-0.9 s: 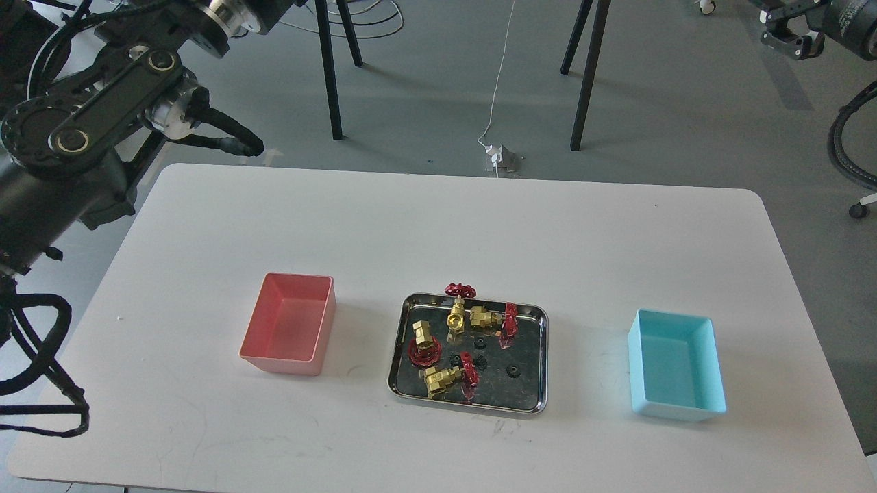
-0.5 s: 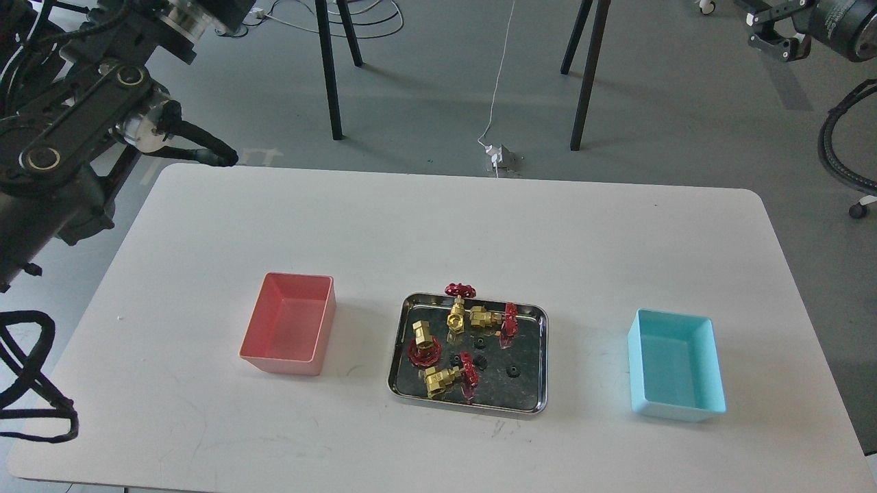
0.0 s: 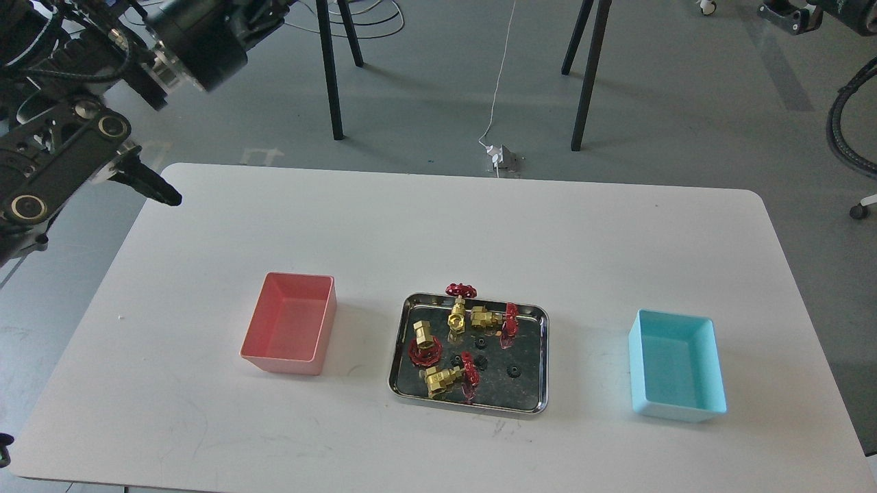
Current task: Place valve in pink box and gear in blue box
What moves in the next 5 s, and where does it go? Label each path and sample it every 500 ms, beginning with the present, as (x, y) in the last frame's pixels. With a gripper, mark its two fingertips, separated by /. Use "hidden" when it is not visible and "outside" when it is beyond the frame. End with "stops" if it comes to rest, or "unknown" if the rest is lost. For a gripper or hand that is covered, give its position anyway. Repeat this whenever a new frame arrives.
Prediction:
brass valve with red handwheel: (423, 345) (423, 345) (423, 345) (425, 343) (425, 342) (403, 305) (362, 256) (319, 302) (294, 339) stops
robot's left gripper: outside (432, 263)/(402, 206) (452, 328)/(424, 279) (455, 351)/(426, 307) (448, 347)/(429, 318) (433, 335)/(429, 328) (368, 246)/(361, 241) (295, 280)/(285, 273) (286, 313)/(248, 293) (207, 85)/(177, 104) outside
robot's right gripper: outside outside outside outside outside outside outside outside outside outside (515, 286)/(557, 264)

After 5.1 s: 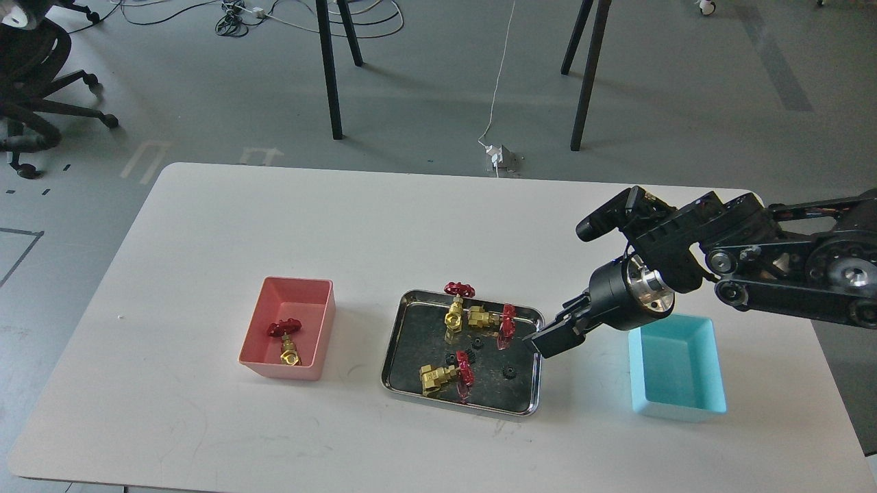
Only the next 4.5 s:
small black gear: (508, 373) (508, 373) hidden hidden hidden hidden (536, 338) (661, 342) (666, 370) hidden
robot's right gripper: (525, 336)/(564, 306) (509, 373)/(539, 337) (489, 392)/(513, 356) (491, 392)/(509, 362) (500, 390)/(513, 368) (510, 380)/(513, 373) (527, 337)/(530, 333) (703, 356)/(710, 352) (674, 363)/(705, 350) (659, 57)/(680, 96)

